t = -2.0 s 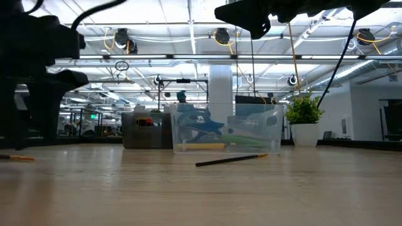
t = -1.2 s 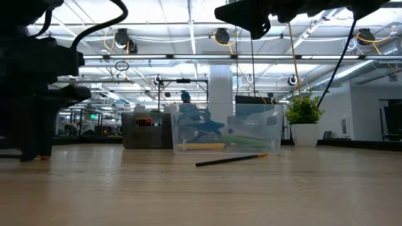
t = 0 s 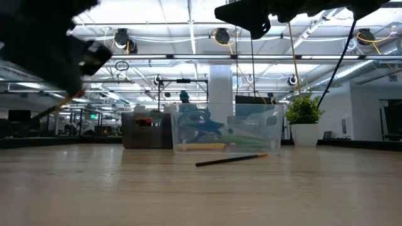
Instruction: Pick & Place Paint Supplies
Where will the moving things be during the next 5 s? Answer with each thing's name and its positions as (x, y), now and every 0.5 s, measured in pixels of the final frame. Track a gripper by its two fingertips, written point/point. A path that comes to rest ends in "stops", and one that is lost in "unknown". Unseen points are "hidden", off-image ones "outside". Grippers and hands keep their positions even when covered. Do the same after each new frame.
black paintbrush with orange tip: (39, 117) (71, 87) (104, 58) (137, 34) (178, 36) (229, 43) hidden hidden hidden hidden hidden
black paintbrush with orange tip: (231, 160) (231, 160) (231, 160) (231, 160) (231, 160) (231, 160) (231, 160) (231, 160) (231, 160) (226, 159) (212, 155)
robot's left gripper: (81, 97)/(81, 97) outside outside outside outside outside (170, 3)/(170, 1) (174, 23)/(175, 19) (199, 53)/(200, 48) (239, 135)/(243, 136) (236, 160)/(241, 164)
robot's right gripper: outside/(213, 9) outside/(202, 4) outside/(135, 22) (117, 4)/(119, 9) (165, 19)/(165, 19) (230, 56)/(230, 56) (253, 90)/(254, 90) (249, 93)/(258, 95) (236, 57)/(240, 67) (258, 3)/(250, 18) outside

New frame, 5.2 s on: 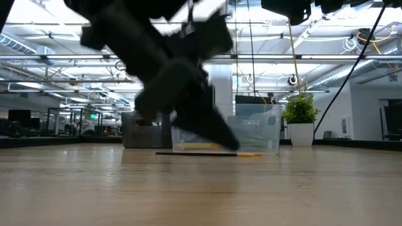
black paintbrush with orange tip: (209, 154) (209, 154) (209, 154) (209, 154) (209, 154) (209, 154) (209, 154) (209, 153) (210, 153) (216, 139) (221, 103)
clear plastic bin with tools: (225, 129) (223, 129) (222, 129) (219, 129) stops
robot's left gripper: (236, 141)/(237, 146) (218, 138)/(220, 143) (214, 148)/(214, 152) (219, 126)/(218, 129) (210, 22)/(210, 21) (200, 30)/(199, 29) stops
robot's right gripper: outside outside outside outside (264, 46)/(254, 65) (259, 150)/(258, 146) (258, 166)/(259, 161) (266, 171)/(265, 169) (278, 181)/(278, 181) (268, 152)/(268, 152) (256, 86)/(256, 86)

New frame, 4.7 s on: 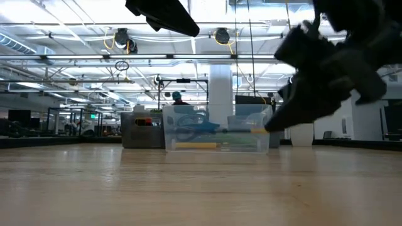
black paintbrush with orange tip: (220, 131) (221, 85) hidden hidden hidden hidden hidden hidden hidden hidden hidden
robot's left gripper: (198, 33)/(197, 31) (198, 33)/(198, 31) (198, 33)/(198, 31) (198, 33)/(197, 31) (198, 34)/(198, 32) outside (103, 22)/(101, 21) (91, 38)/(89, 36) (86, 48)/(84, 46) (87, 53)/(85, 51) (91, 48)/(89, 46)
robot's right gripper: (264, 128)/(264, 128) (257, 83)/(257, 83) (278, 84)/(278, 84) (278, 97)/(278, 97) (267, 91)/(273, 92) (285, 54)/(283, 62) (307, 54)/(306, 62) (315, 48)/(313, 55) (311, 51)/(308, 56) (310, 68)/(307, 72) (310, 67)/(307, 71)

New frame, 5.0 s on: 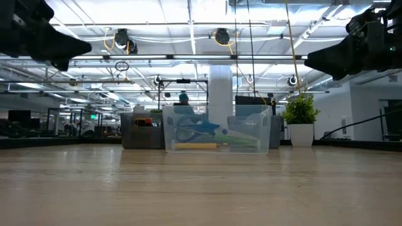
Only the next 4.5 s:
robot's left gripper: (91, 48)/(89, 46) (97, 58)/(95, 56) (102, 69)/(101, 67) (103, 66)/(102, 64) stops

